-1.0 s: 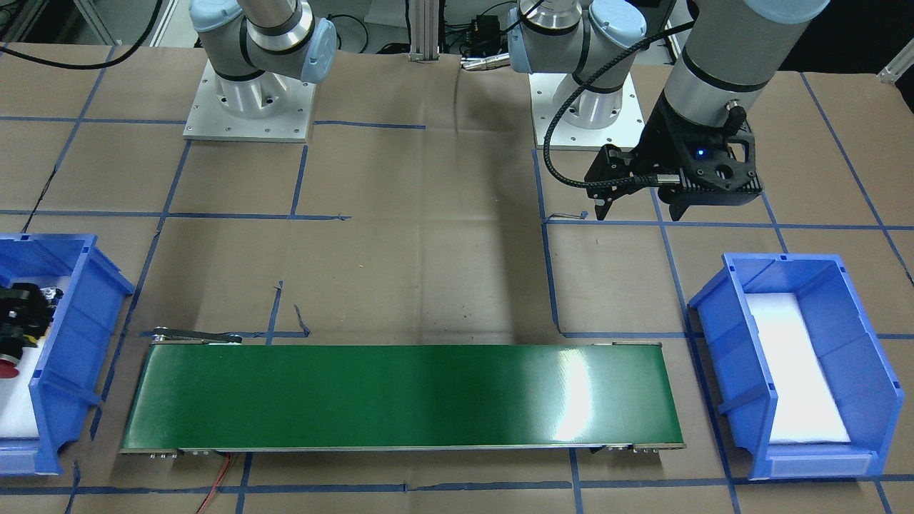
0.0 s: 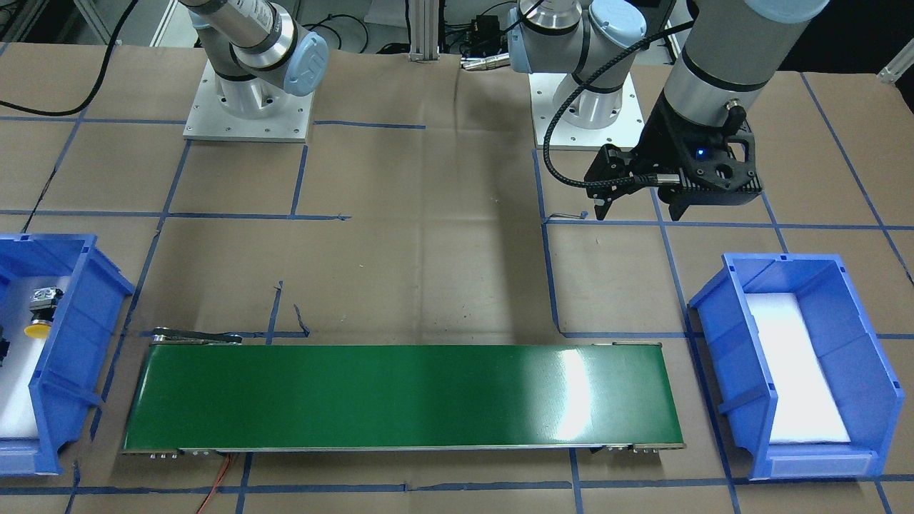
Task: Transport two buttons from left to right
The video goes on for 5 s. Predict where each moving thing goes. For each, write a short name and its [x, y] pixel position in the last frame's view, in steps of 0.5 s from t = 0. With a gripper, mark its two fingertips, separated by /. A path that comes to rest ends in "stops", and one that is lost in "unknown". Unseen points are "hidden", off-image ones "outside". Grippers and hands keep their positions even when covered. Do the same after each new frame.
robot's right gripper: outside [21, 365]/outside [34, 368]/[7, 372] [19, 370]/outside outside [58, 261]/outside [154, 193]/[80, 198] [256, 186]/[187, 187] [266, 184]/[197, 180] [274, 183]/[204, 178] [275, 183]/[205, 179]

